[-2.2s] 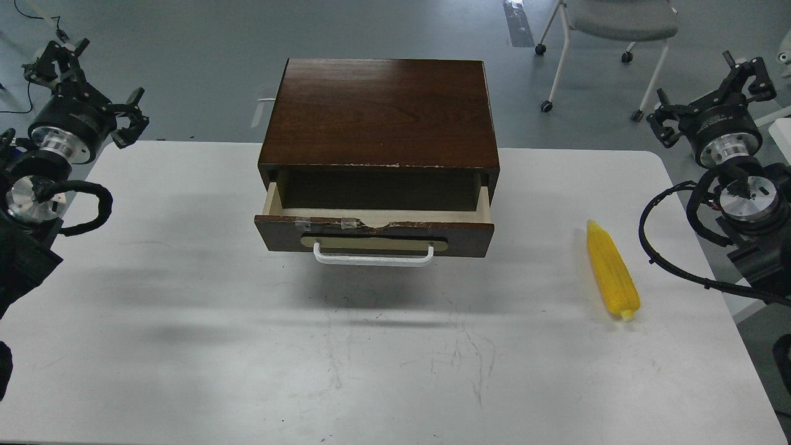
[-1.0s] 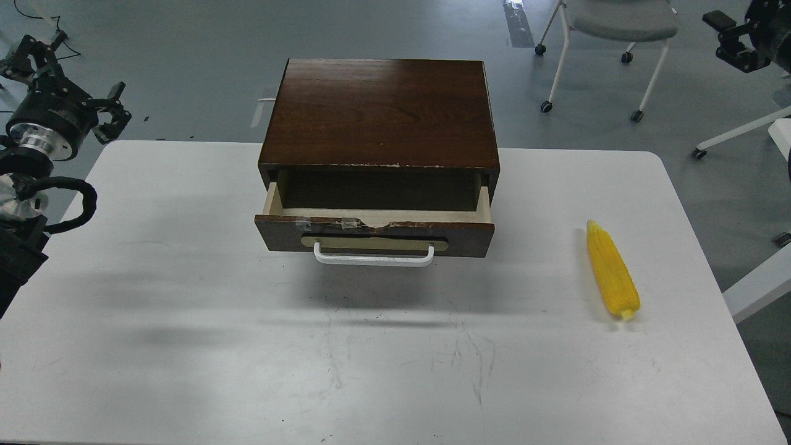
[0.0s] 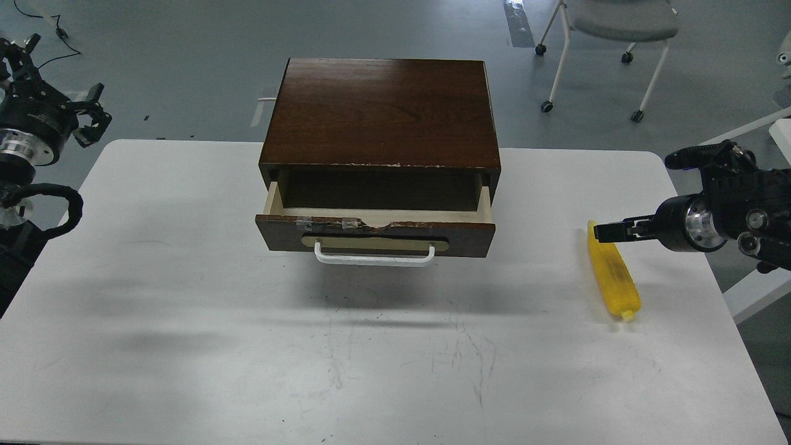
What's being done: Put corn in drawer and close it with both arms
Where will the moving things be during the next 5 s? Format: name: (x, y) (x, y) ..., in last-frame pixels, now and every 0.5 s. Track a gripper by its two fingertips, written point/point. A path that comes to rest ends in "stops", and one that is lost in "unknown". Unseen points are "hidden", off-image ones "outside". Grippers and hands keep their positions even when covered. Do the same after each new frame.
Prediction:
yellow corn cob: (613, 271) (610, 271) (620, 212) (574, 102) (428, 103) (367, 165) (394, 197) (402, 211) stops
robot's left gripper: (39, 40)/(98, 83) (37, 48)/(96, 91) (31, 49)/(90, 92) (21, 43)/(81, 88) (38, 45)/(97, 88) (24, 43)/(85, 86) (8, 40)/(72, 82) (2, 38)/(66, 81) (33, 10)/(56, 32) outside (346, 124)/(346, 124)
robot's right gripper: (601, 234)/(647, 229) (583, 258)/(612, 254) (599, 237)/(605, 236) (591, 63)/(592, 63) (391, 105)/(391, 105) (352, 178)/(352, 170) (384, 209)/(390, 171) (374, 198)/(386, 147) outside outside (755, 8)/(695, 63)

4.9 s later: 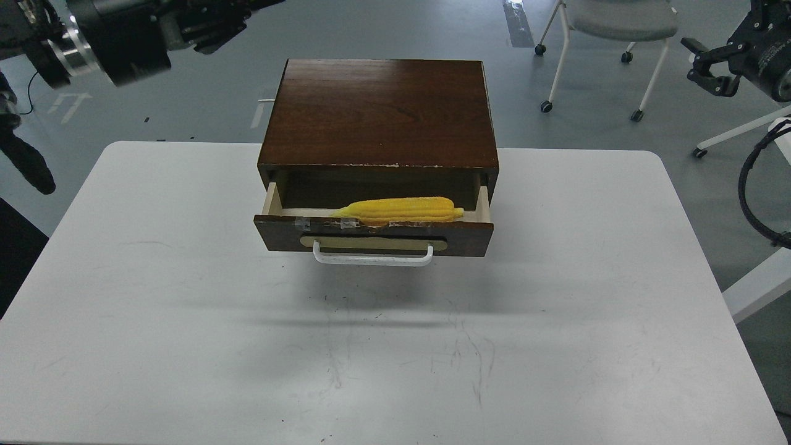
yellow corn cob: (402, 210) (402, 210) (402, 210) (402, 210) (402, 207) (402, 204) (402, 195) (402, 193) (402, 193) (402, 193) hidden
wooden drawer with white handle: (376, 219) (376, 219) (376, 219) (376, 218) (376, 216) (376, 213) (376, 204) stops
robot's left gripper: (306, 23)/(306, 23) (360, 269)/(360, 269) (331, 303)/(331, 303) (329, 274)/(329, 274) (343, 274)/(343, 274) (341, 262)/(341, 262) (333, 233)/(333, 233) (332, 221)/(332, 221) (345, 240)/(345, 240) (335, 245)/(335, 245) (328, 239)/(328, 239)
robot's right gripper: outside/(695, 42) (777, 36)/(710, 81) (784, 35)/(717, 80) (782, 43)/(716, 87) (782, 44)/(716, 88) (786, 41)/(718, 85) (787, 41)/(719, 85) (778, 42)/(712, 86) (778, 43)/(712, 86) (778, 43)/(712, 86) (787, 44)/(720, 87)

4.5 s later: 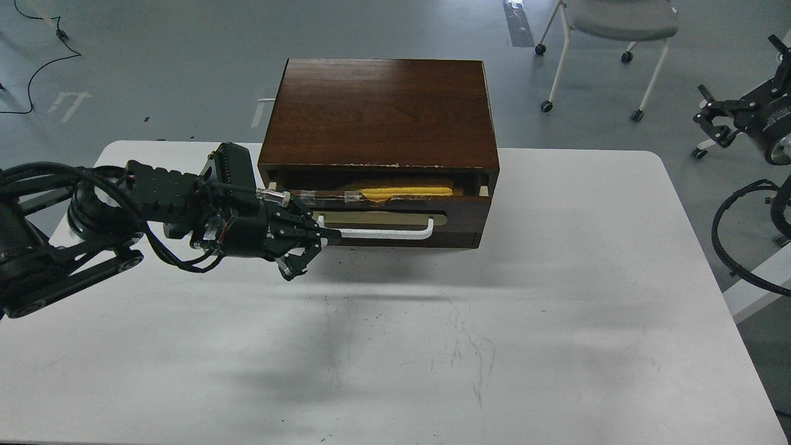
robot's left gripper: (334, 244)/(334, 244) (329, 239)/(329, 239) (328, 230)/(328, 230) (332, 227)/(332, 227) (333, 225)/(333, 225) (332, 220)/(332, 220) (335, 219)/(335, 219) (325, 137)/(300, 129) outside/(189, 25) (131, 23)/(176, 69) (157, 60)/(204, 98)
robot's right gripper: (778, 43)/(712, 86) (788, 43)/(720, 87) (789, 42)/(722, 85) (788, 43)/(721, 86) (790, 43)/(724, 87) outside/(728, 88) outside/(731, 88) outside/(742, 70) outside/(750, 61) outside/(728, 77) (748, 86)/(684, 115)

